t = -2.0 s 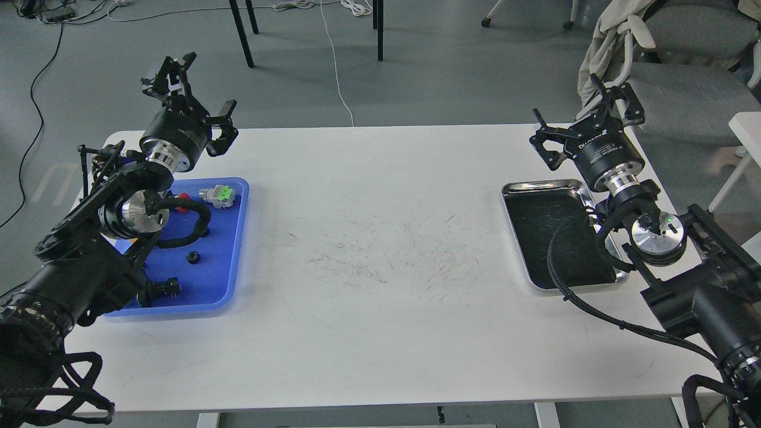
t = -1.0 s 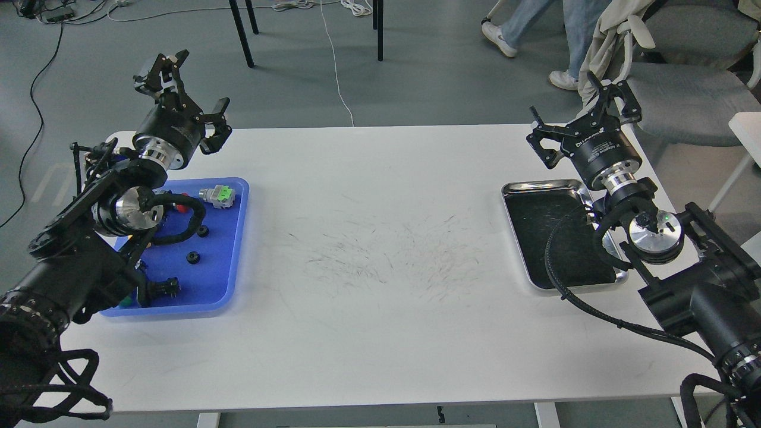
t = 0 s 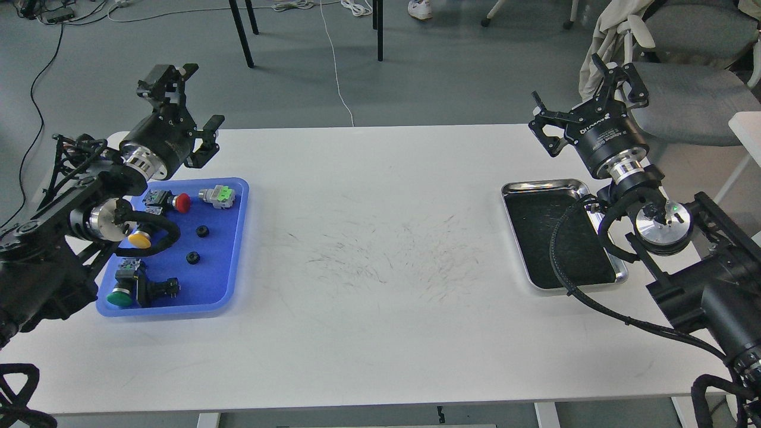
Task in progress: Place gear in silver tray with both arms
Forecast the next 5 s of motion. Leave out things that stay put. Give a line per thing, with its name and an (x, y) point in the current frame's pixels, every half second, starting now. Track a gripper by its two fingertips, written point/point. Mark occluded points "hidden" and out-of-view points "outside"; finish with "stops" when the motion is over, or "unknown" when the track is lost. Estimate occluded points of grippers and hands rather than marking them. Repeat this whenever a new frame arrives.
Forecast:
robot's left gripper: (182, 76)/(208, 122) (182, 124)/(164, 163) (177, 221)/(130, 218) (185, 250)/(140, 241) (193, 265)/(154, 257) (189, 269)/(166, 264) (186, 269)/(183, 269) (230, 155)/(228, 154) (415, 184)/(412, 183) (421, 220)/(418, 219) (430, 263)/(425, 261)
robot's right gripper: (585, 55)/(530, 89) (604, 46)/(547, 80) (619, 61)/(563, 93) (618, 71)/(562, 103) (617, 72)/(561, 104) (616, 75)/(561, 106) (617, 74)/(561, 106) (618, 74)/(562, 106) (627, 72)/(570, 104) stops

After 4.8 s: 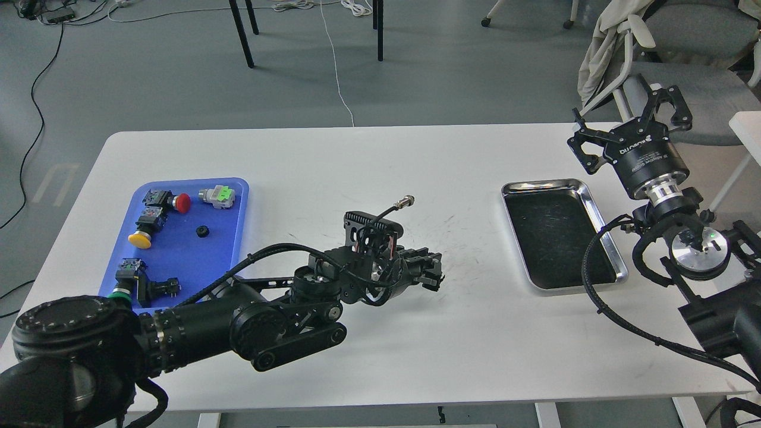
robot's left gripper: (427, 254)/(423, 252) (438, 266)/(432, 264) (449, 263)/(434, 258) (468, 247)/(426, 244) (437, 141)/(405, 168) (253, 58)/(258, 106) (164, 95)/(192, 140) (156, 98)/(184, 143) (159, 100)/(186, 145) (154, 99)/(183, 143) (151, 100)/(180, 144)
robot's right gripper: (630, 73)/(572, 105) (624, 77)/(567, 109) (623, 78)/(566, 109) (616, 79)/(559, 110) (578, 65)/(528, 105) (500, 36)/(484, 95) (421, 158)/(461, 172) (439, 236)/(481, 225) (433, 258)/(474, 247) (438, 264)/(473, 251) (445, 268)/(456, 263)

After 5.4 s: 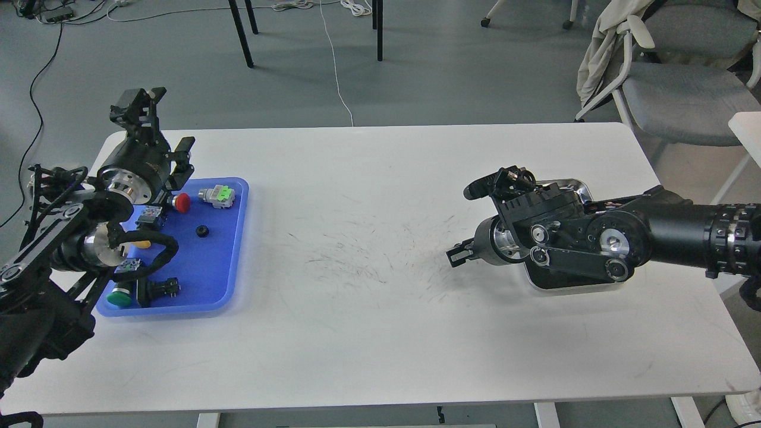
robot's left gripper: (150, 100)/(178, 144) (147, 99)/(176, 143) (155, 99)/(183, 144) (156, 97)/(183, 142) (146, 91)/(172, 136) (136, 48)/(142, 99) (214, 175)/(174, 172) (225, 232)/(187, 222) (212, 235)/(180, 228) (196, 241)/(182, 238) (189, 232)/(186, 231)
robot's right gripper: (454, 251)/(454, 251) (498, 152)/(499, 152) (563, 196)/(564, 196) (532, 213)/(569, 208) (510, 150)/(543, 171) (641, 20)/(593, 69) (665, 101)/(610, 130) (660, 119)/(606, 146) (657, 125)/(604, 152) stops

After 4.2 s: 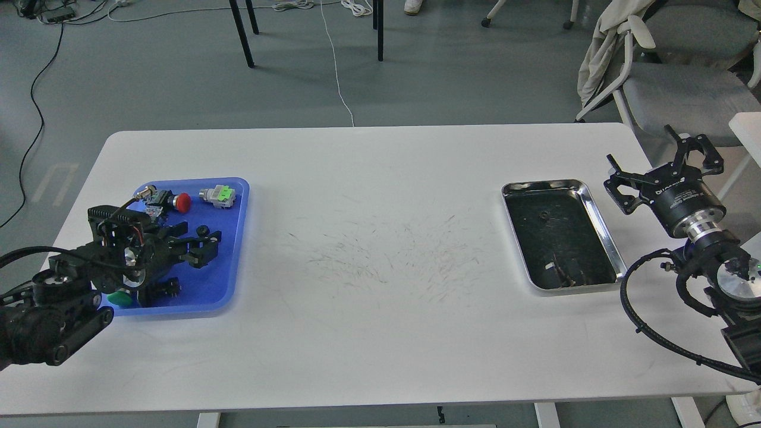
small black gear: (203, 231) hidden hidden hidden hidden hidden hidden hidden (440, 272) stops
robot's left gripper: (206, 241)/(185, 237) (189, 240)/(184, 239) (182, 179)/(178, 177) (322, 141)/(319, 139) (476, 232)/(473, 230) (442, 264)/(438, 261) (450, 272)/(437, 264) (464, 266)/(426, 247) (421, 103)/(384, 117) (153, 14)/(153, 62) (92, 13)/(110, 67)
robot's right gripper: (658, 125)/(605, 152) (658, 127)/(605, 154) (659, 124)/(606, 151) (665, 119)/(611, 147) (669, 114)/(615, 143) (669, 111)/(614, 140) (664, 111)/(609, 140) (654, 99)/(600, 129) (579, 60)/(536, 110) (449, 154)/(469, 191) (408, 255)/(450, 245)

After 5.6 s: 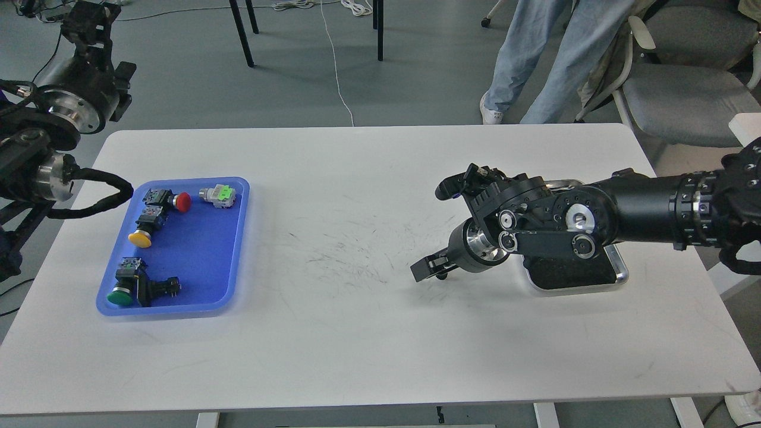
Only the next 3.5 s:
small black gear: (441, 273) hidden hidden hidden hidden hidden hidden (559, 248)
robot's left gripper: (97, 15)/(114, 69) (94, 14)/(112, 67) (90, 12)/(108, 66) (88, 11)/(106, 65) (100, 14)/(116, 68) (111, 17)/(126, 70) (111, 17)/(125, 70) (116, 20)/(131, 72)
robot's right gripper: (416, 276)/(454, 262) (419, 279)/(445, 268) (434, 277)/(440, 274) (451, 176)/(452, 176) (572, 195)/(572, 195) (551, 241)/(553, 241) (533, 226)/(575, 232) outside/(556, 32)

